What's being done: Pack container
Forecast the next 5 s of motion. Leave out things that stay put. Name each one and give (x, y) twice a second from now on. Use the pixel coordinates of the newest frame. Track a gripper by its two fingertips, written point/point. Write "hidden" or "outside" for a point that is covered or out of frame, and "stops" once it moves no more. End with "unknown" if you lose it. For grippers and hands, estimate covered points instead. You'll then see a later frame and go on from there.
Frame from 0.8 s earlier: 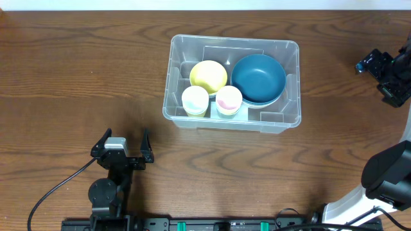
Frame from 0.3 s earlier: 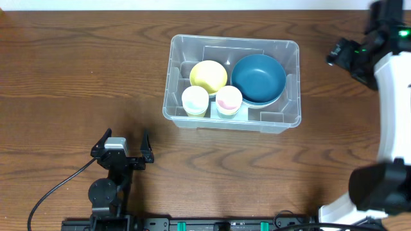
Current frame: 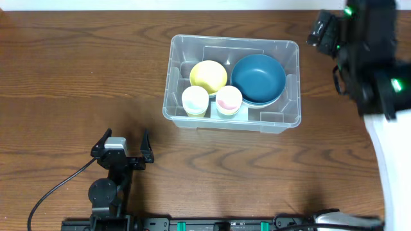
robot's right gripper: (324, 19)/(367, 34) (324, 38)/(368, 43) (309, 102)/(347, 102) (300, 120)/(336, 118) (296, 123)/(330, 121) (290, 130)/(323, 128) stops

